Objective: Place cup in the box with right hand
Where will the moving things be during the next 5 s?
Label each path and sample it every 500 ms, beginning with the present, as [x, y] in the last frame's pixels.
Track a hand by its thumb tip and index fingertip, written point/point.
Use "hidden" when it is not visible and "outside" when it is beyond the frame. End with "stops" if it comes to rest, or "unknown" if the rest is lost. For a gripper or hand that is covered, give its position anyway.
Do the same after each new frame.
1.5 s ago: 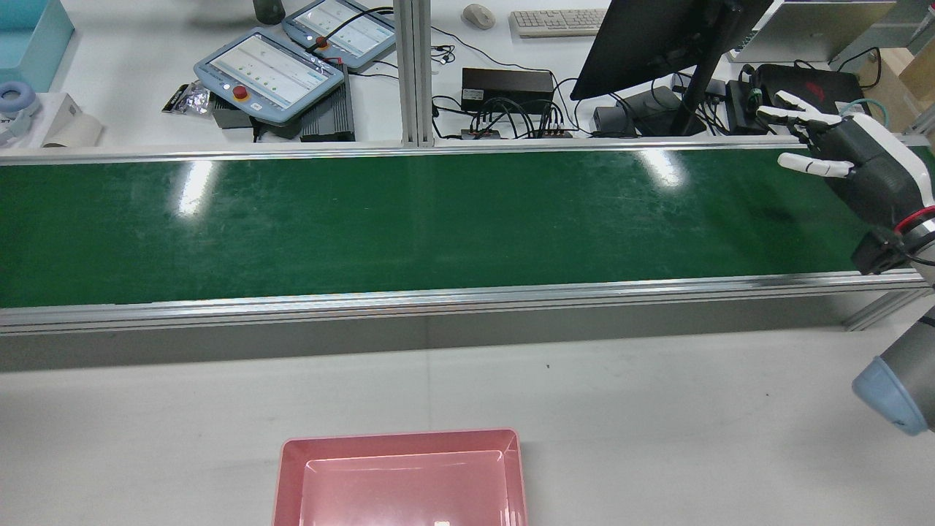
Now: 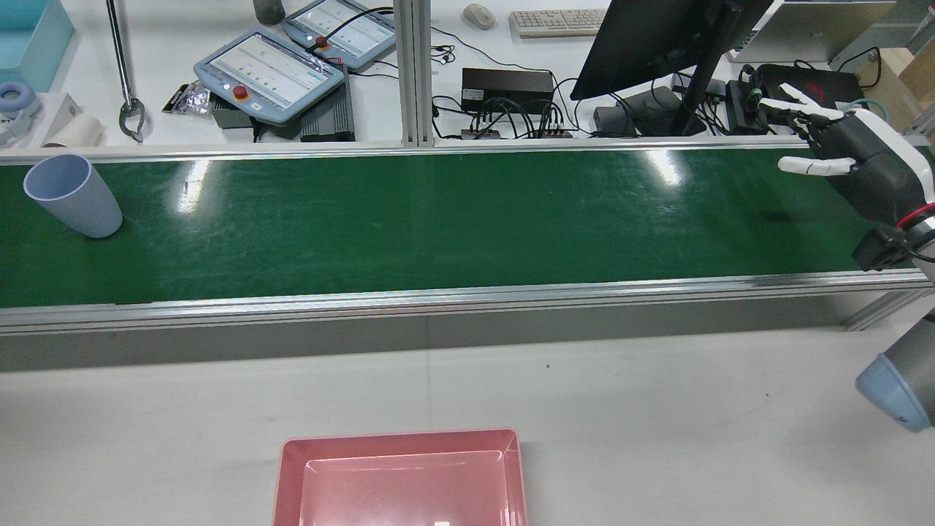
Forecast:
light blue plastic cup: [75, 196] [169, 193] [250, 190] [319, 188] [388, 185] [478, 183] [577, 180] [624, 179] [688, 178] [756, 171] [768, 159]
right robot hand: [780, 162]/[761, 101] [780, 158]/[762, 100] [785, 170]/[760, 105] [786, 172]/[759, 106] [785, 173]/[758, 107] [773, 175]/[746, 117] [773, 186]/[742, 118] [767, 186]/[739, 121] [756, 195]/[724, 131] [724, 195]/[713, 151] [738, 183]/[729, 142]

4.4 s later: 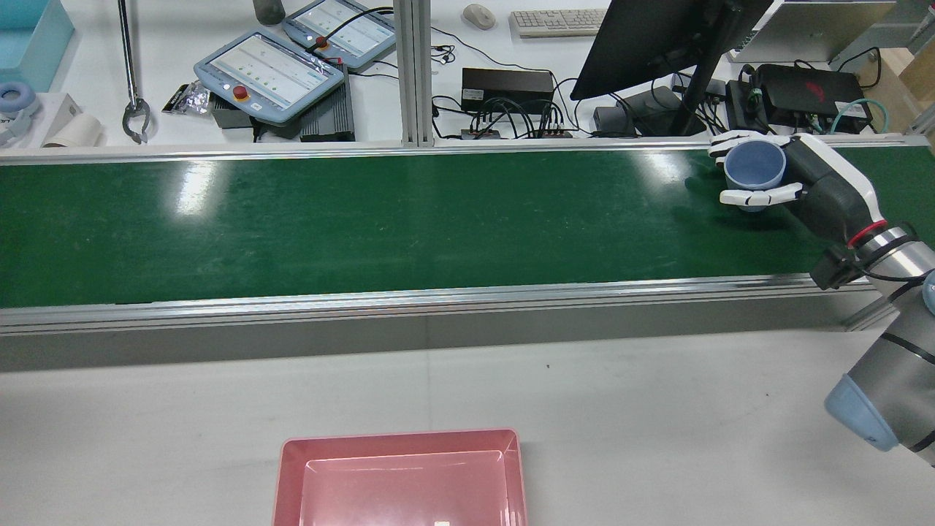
light blue plastic cup: [754, 172] [766, 161] [766, 127] [613, 231] [481, 392] hidden hidden hidden hidden hidden hidden
right robot hand: [722, 197]/[710, 152] [736, 185]/[726, 143] [731, 157]/[717, 110] [585, 273]/[555, 224] [462, 440]/[415, 388] [467, 482]/[392, 400] [473, 524]/[369, 411] [464, 447]/[403, 367] [688, 155]/[654, 117] [772, 117]/[744, 63] [812, 127]/[786, 53]

